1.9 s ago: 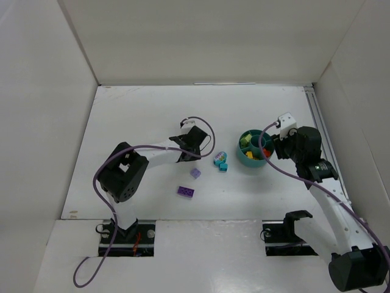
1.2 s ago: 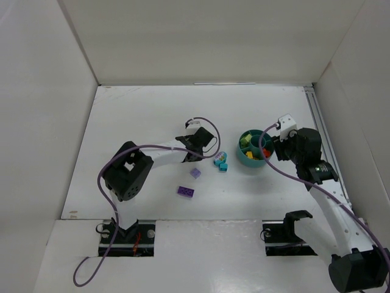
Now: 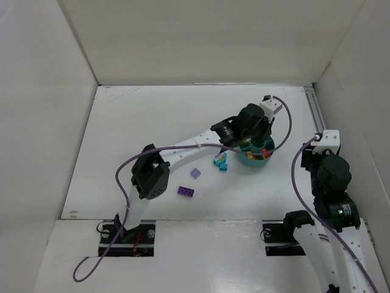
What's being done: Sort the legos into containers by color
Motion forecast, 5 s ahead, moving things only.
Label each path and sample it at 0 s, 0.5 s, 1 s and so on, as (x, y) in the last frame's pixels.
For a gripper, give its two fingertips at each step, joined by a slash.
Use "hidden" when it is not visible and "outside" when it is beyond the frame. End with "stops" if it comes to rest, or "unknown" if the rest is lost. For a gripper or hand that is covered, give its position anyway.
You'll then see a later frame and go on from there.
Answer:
dark purple rectangular lego brick: (186, 192) (186, 192) (186, 192) (186, 192) (186, 192) (186, 192) hidden hidden hidden hidden (265, 128)
robot's left gripper: (269, 132)/(270, 133) (271, 140)/(272, 141) (267, 139)/(273, 145) (262, 136)/(273, 146) (188, 136)/(209, 137) (145, 165)/(163, 153) (142, 167)/(159, 154) (141, 166)/(159, 153) (142, 166)/(159, 153) (145, 164)/(163, 151) (150, 159)/(168, 148)
robot's right gripper: (309, 147)/(324, 148) (310, 148)/(326, 149) (310, 148)/(326, 149) (310, 148)/(326, 149) (259, 149)/(276, 134) (190, 186)/(190, 165) (179, 192)/(177, 173) (178, 188)/(177, 184) (185, 175)/(185, 170) (255, 119)/(258, 116) (265, 120)/(269, 117)

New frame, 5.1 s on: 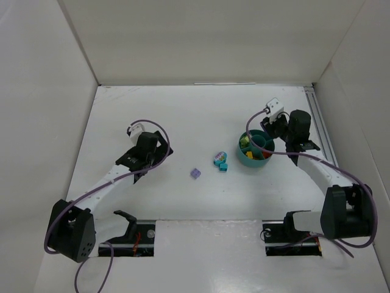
robot's left gripper: (151, 160)/(169, 148) (153, 160)/(171, 149) (155, 159)/(173, 149) (180, 160)/(200, 159) (193, 167)/(208, 173) (196, 170)/(206, 175) (198, 175)/(204, 177) (202, 170)/(208, 172) (246, 123)/(253, 126) (265, 118)/(270, 121) (265, 127)/(271, 130)
robot's right gripper: (263, 123)/(267, 120) (260, 128)/(263, 125) (260, 127)/(268, 121) (270, 129)/(291, 118) (272, 136)/(293, 126) (272, 137)/(293, 127) (272, 137)/(293, 127) (277, 138)/(299, 130) (305, 146)/(332, 149) (309, 149)/(337, 153) (309, 149)/(336, 153)

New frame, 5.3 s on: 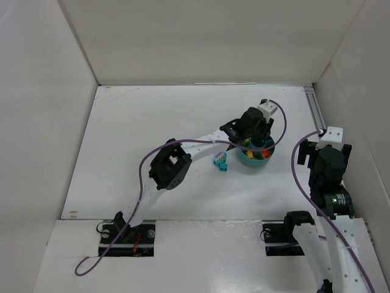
robot's left gripper: (264, 130)/(269, 133) (261, 126)/(272, 133) (224, 105)/(246, 113) (162, 158)/(182, 153) (162, 160)/(182, 154) (163, 162)/(183, 156) (163, 162)/(183, 157) (165, 161)/(184, 156) (178, 163)/(197, 162) (198, 161)/(216, 168) (205, 161)/(221, 169)
robot's right gripper: (309, 149)/(336, 153) (308, 148)/(335, 152) (283, 144)/(307, 135) (223, 164)/(236, 145) (216, 166)/(232, 157) (217, 169)/(231, 164) (219, 167)/(226, 164) (220, 154)/(228, 150) (257, 135)/(266, 132) (255, 138)/(266, 134) (258, 134)/(274, 129)

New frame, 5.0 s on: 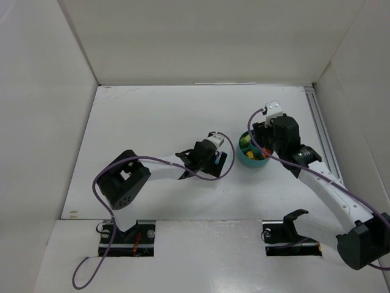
rounded teal lego with printed picture: (220, 158) hidden hidden (225, 151) (239, 144) (252, 139) (261, 136) (265, 136) (264, 136) (263, 137) (261, 138)
robot's left gripper: (205, 161)/(221, 169) (209, 159)/(222, 167) (217, 157)/(224, 161) (216, 155)/(222, 160) (229, 140)/(236, 146) (244, 140)/(250, 145) (253, 134)/(260, 139) (257, 136)/(264, 140) (255, 138)/(262, 142) (253, 139)/(262, 144) (252, 139)/(264, 145)
robot's right gripper: (259, 134)/(275, 129) (266, 137)/(283, 132) (270, 141)/(288, 136) (272, 143)/(291, 139) (278, 148)/(297, 143) (291, 150)/(312, 147) (292, 151)/(313, 148) stops

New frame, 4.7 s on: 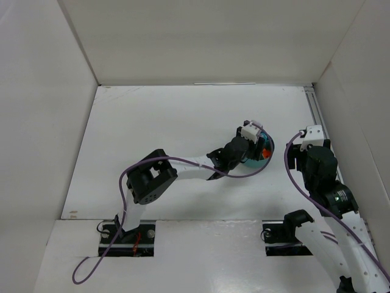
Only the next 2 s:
robot's left gripper: (253, 139)/(264, 144) (249, 141)/(261, 147) (250, 138)/(256, 141) stops

